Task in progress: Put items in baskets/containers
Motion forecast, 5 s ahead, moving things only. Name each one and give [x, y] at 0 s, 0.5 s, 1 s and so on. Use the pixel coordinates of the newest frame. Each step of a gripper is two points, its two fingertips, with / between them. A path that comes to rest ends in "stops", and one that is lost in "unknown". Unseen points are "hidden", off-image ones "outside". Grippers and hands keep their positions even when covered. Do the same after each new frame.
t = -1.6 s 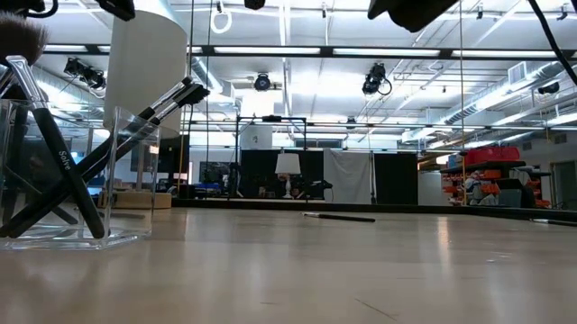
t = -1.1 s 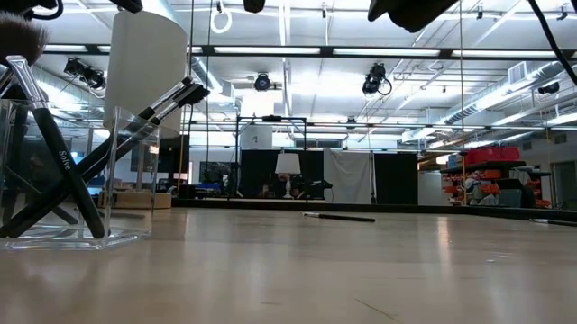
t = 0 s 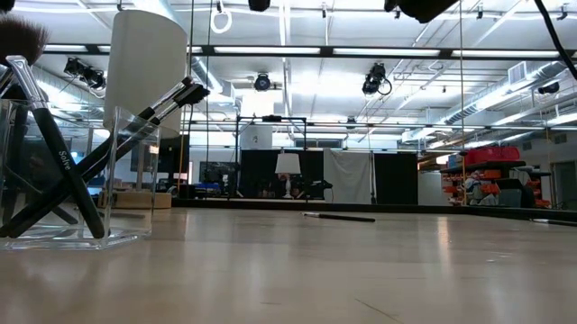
round-tipped makeup brush: hidden hidden hidden [29, 112] [48, 120] [67, 127] stops
robot's left gripper: outside outside outside [51, 28]/[30, 12] outside [42, 23]/outside [67, 85]/[46, 73] [83, 95]/[76, 83] [93, 139]/[96, 136] [78, 184]/[80, 185] [74, 211]/[76, 215]
robot's right gripper: outside outside outside/[200, 5] outside/[199, 0] outside/[201, 9] [223, 90]/[236, 97] [218, 147]/[235, 153] [197, 160]/[216, 166] [182, 140]/[200, 148] [170, 114]/[188, 125] [170, 113]/[188, 124]

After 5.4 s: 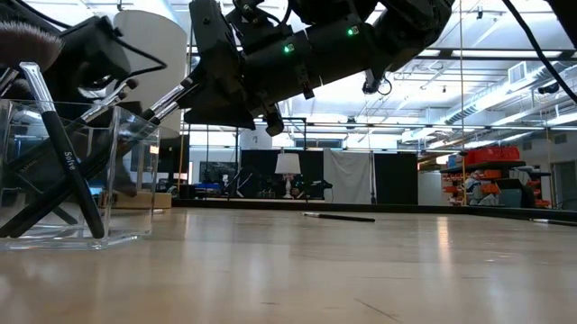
thin black makeup brush: [126, 213] [156, 215] [168, 216] [170, 216] [177, 216] [151, 213] [147, 212] [146, 211] [146, 212] [153, 213] [160, 214]
robot's left gripper: [131, 189]/[134, 193] [148, 187]/[152, 187] [168, 175]/[170, 169] [197, 184]/[201, 182] [193, 223]/[194, 225] [174, 203]/[174, 203] [173, 128]/[173, 128] [146, 186]/[147, 187] [138, 209]/[140, 211] [144, 213]/[145, 214] [164, 199]/[165, 197]
robot's right gripper: [167, 105]/[186, 118] [167, 105]/[186, 118] [185, 49]/[205, 63] [190, 24]/[209, 39] [189, 22]/[208, 38] [183, 69]/[203, 83] [187, 93]/[206, 105] [181, 87]/[201, 101] [181, 87]/[201, 101] [184, 78]/[204, 91] [186, 69]/[205, 83]

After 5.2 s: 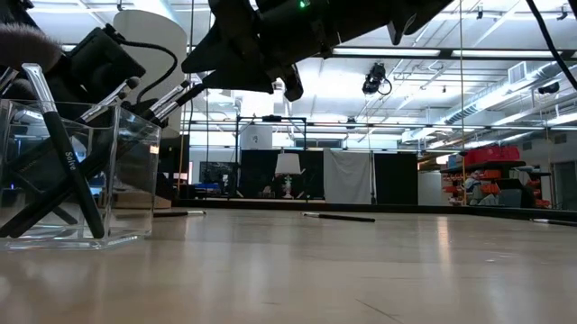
thin black makeup brush: [163, 214] [166, 214] [168, 214] [168, 214] [168, 213] [170, 212] [173, 209] [177, 207] [184, 210] stops
robot's left gripper: [174, 196]/[174, 195] [167, 221]/[167, 223] [167, 220]/[167, 220] [181, 175]/[181, 175] [187, 181]/[185, 181] [182, 217]/[178, 220] [177, 226]/[177, 226] [192, 196]/[192, 196] [204, 179]/[204, 178] [206, 206]/[211, 208] [210, 195]/[215, 196]
robot's right gripper: [186, 69]/[205, 83] [186, 69]/[205, 83] [186, 69]/[205, 83] [191, 100]/[210, 111] [187, 88]/[206, 100] [187, 87]/[206, 99] [210, 78]/[227, 92] [227, 101]/[243, 115] [245, 126]/[259, 142] [237, 101]/[250, 119] [237, 102]/[250, 120]

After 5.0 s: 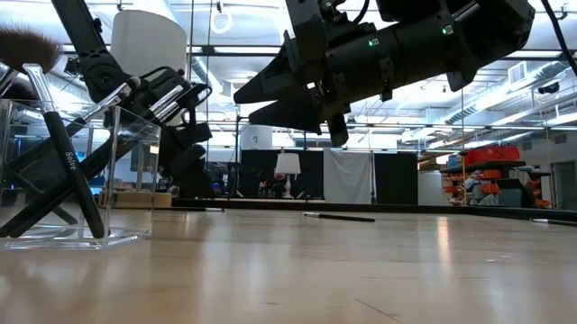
thin black makeup brush: [186, 210] [186, 210] [189, 210] [190, 211] [190, 212] [189, 212] [190, 213] [192, 211] [197, 206] [197, 215] [197, 215]
robot's left gripper: [210, 195]/[215, 196] [196, 208]/[201, 209] [200, 220]/[200, 220] [204, 217]/[204, 217] [201, 184]/[201, 184] [205, 194]/[199, 195] [206, 223]/[202, 224] [210, 216]/[209, 216] [221, 183]/[221, 183] [218, 191]/[215, 189] [186, 229]/[181, 231]
robot's right gripper: [237, 102]/[250, 120] [236, 101]/[250, 120] [236, 101]/[250, 119] [237, 103]/[251, 122] [244, 125]/[258, 141] [244, 125]/[258, 141] [244, 122]/[258, 138] [243, 122]/[258, 138] [241, 167]/[257, 182] [233, 179]/[249, 194] [230, 172]/[246, 187]

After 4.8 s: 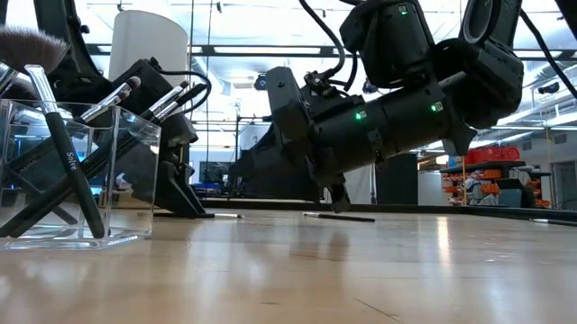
thin black makeup brush: [197, 215] [196, 216] [200, 196] [203, 175] [201, 157] [200, 148] [205, 145] [214, 137] [220, 131] [226, 134] [230, 134]
robot's left gripper: [194, 223]/[185, 225] [184, 230]/[183, 230] [200, 210]/[200, 210] [219, 165]/[218, 165] [223, 137]/[223, 136] [223, 135]/[221, 134] [222, 137]/[217, 133] [226, 141]/[211, 132] [238, 149]/[229, 147] [241, 129]/[232, 127] [251, 127]/[247, 126]
robot's right gripper: [232, 175]/[248, 190] [224, 160]/[239, 178] [235, 195]/[251, 210] [235, 180]/[252, 193] [225, 121]/[239, 135] [232, 124]/[233, 126] [233, 121]/[234, 121] [245, 117]/[246, 117] [235, 96]/[236, 97] [243, 107]/[244, 108] [243, 108]/[244, 109]

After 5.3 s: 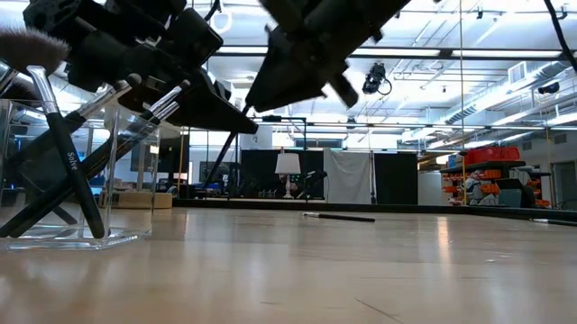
robot's left gripper: [250, 129]/[249, 129] [195, 15]/[194, 14] outside [10, 24]/[3, 19] [4, 60]/outside outside [65, 17]/outside [94, 81]/[80, 72] [97, 86]/[85, 78] stops
robot's right gripper: [249, 106]/[255, 110] [270, 45]/[285, 55] [264, 54]/[280, 66] [261, 46]/[276, 59] [259, 45]/[274, 59] [259, 47]/[274, 60] [258, 60]/[273, 71] [307, 179]/[320, 182] [331, 205]/[342, 206] [340, 217]/[351, 218] [328, 204]/[338, 205]

